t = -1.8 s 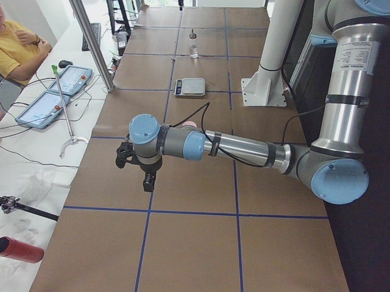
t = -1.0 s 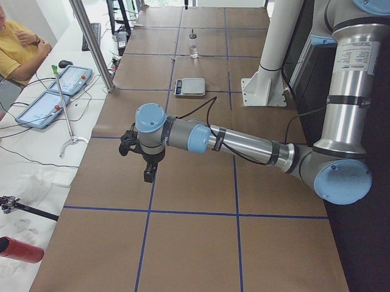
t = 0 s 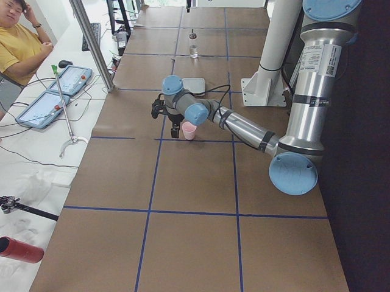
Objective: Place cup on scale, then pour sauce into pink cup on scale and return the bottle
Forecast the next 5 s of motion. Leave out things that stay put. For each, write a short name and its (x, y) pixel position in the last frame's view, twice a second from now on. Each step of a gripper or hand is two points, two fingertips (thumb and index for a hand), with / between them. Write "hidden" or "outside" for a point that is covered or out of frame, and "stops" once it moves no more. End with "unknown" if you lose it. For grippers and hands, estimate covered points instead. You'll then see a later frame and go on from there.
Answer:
pink cup: (190, 131) (190, 131) (189, 125) (186, 108) (184, 91) (182, 78) (185, 78) (187, 78) stops
human hand on the right: (24, 11)/(24, 4) (24, 11)/(24, 4) (26, 14)/(26, 9) (33, 24)/(35, 23) (40, 33)/(43, 36) (45, 40)/(50, 47) (45, 43)/(49, 50) (44, 46)/(48, 53) stops
robot's left gripper: (177, 137)/(181, 122) (182, 140)/(186, 126) (187, 140)/(191, 128) (190, 136)/(191, 132) (180, 107)/(180, 106) (187, 82)/(187, 82) (192, 81)/(192, 81) (192, 80)/(192, 79) (192, 81)/(192, 80) (193, 80)/(193, 77) (190, 71)/(189, 62)
robot's right gripper: (190, 13)/(189, 10) (190, 16)/(189, 12) (190, 17)/(189, 14) (190, 17)/(189, 14) (190, 17)/(189, 14) (191, 17)/(190, 15) (191, 18)/(190, 15) (192, 18)/(191, 16) (192, 18)/(191, 16) (192, 18)/(191, 16) (191, 20)/(190, 19)

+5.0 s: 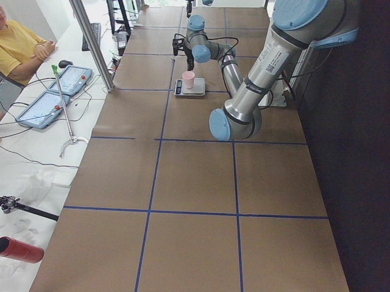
robot's left gripper: (189, 70)/(188, 62) (185, 69)/(185, 60) (184, 70)/(184, 61) (183, 70)/(183, 61) (179, 73)/(179, 64) (176, 77)/(176, 68) (174, 79)/(174, 71) stops
robot's right gripper: (191, 20)/(190, 19) (200, 27)/(199, 27) (209, 33)/(207, 33) (213, 49)/(210, 44) (210, 51)/(209, 45) (205, 49)/(205, 43) (203, 52)/(203, 46) (199, 50)/(200, 44) (196, 49)/(197, 42) (195, 50)/(196, 44) (193, 50)/(194, 44)

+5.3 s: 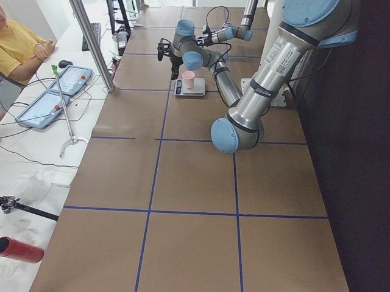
robot's left gripper: (173, 80)/(174, 71) (174, 79)/(174, 70) (174, 78)/(175, 69) (175, 77)/(175, 68) (174, 80)/(174, 71) (164, 95)/(167, 86) (159, 109)/(163, 100) (159, 110)/(163, 101) (159, 110)/(164, 101) stops
robot's right gripper: (192, 51)/(193, 44) (191, 52)/(192, 45) (187, 51)/(188, 46) (183, 49)/(183, 43) (179, 52)/(179, 45) (178, 53)/(177, 44) (179, 58)/(178, 48) (183, 60)/(181, 51) (184, 60)/(182, 52) (183, 57)/(180, 50) (181, 54)/(179, 47)

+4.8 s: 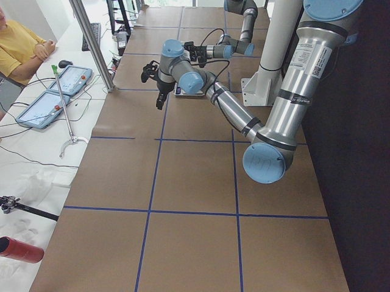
clear glass sauce bottle: (185, 52) (185, 52) (185, 51) (185, 50) (186, 50) (188, 49) (190, 50) (191, 49) (191, 46) (190, 43) (190, 43)
robot's left gripper: (160, 109)/(165, 99) (161, 108)/(165, 98) (161, 108)/(165, 98) (161, 108)/(165, 98) (162, 106)/(167, 96) (163, 104)/(168, 94) stops
robot's right gripper: (182, 55)/(179, 48) (181, 53)/(179, 47) (181, 52)/(179, 46) (181, 52)/(179, 46) (182, 51)/(180, 44) (183, 54)/(181, 45) (184, 58)/(182, 48) (186, 60)/(184, 52) (187, 52)/(186, 45) (189, 50)/(189, 44) (190, 51)/(190, 46)

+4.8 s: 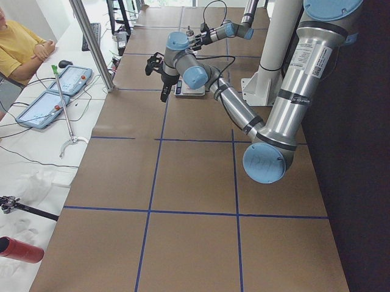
clear glass sauce bottle: (190, 42) (191, 44) (191, 46) (192, 47) (194, 48) stops
human hand on the left: (46, 43)/(53, 41) (43, 42)/(50, 40) (39, 42)/(47, 40) (50, 45)/(56, 47) (57, 50)/(63, 53) (63, 55)/(69, 59) (66, 58)/(73, 62) (66, 58)/(73, 62) (63, 57)/(69, 60) (60, 55)/(65, 58) (56, 55)/(60, 58)
robot's left gripper: (164, 102)/(168, 91) (164, 101)/(169, 91) (165, 100)/(170, 90) (166, 100)/(170, 90) (166, 100)/(170, 90) (166, 100)/(170, 90) (166, 101)/(170, 90) (166, 100)/(170, 90) (165, 103)/(170, 93) (160, 112)/(165, 102) (158, 118)/(165, 108)
robot's right gripper: (189, 50)/(190, 44) (190, 52)/(191, 47) (191, 53)/(192, 47) (191, 54)/(192, 48) (193, 55)/(194, 49) (197, 56)/(198, 49) (203, 54)/(203, 47) (207, 54)/(206, 48) (211, 45)/(210, 40) (209, 39)/(208, 34) (200, 32)/(200, 30)

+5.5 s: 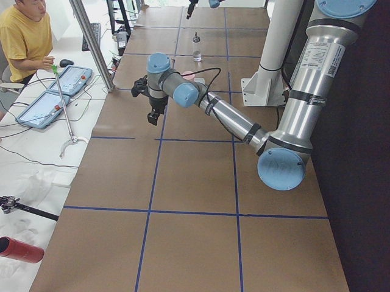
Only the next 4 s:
robot's left gripper: (156, 124)/(162, 114) (153, 140)/(161, 129) (156, 164)/(165, 150) (156, 198)/(163, 177) (166, 205)/(172, 183) (169, 204)/(175, 183) (172, 206)/(178, 184) (173, 204)/(178, 183) (182, 207)/(185, 185)
robot's right gripper: (190, 21)/(191, 19) (193, 19)/(193, 15) (192, 11)/(192, 6) (190, 5)/(190, 0) stops

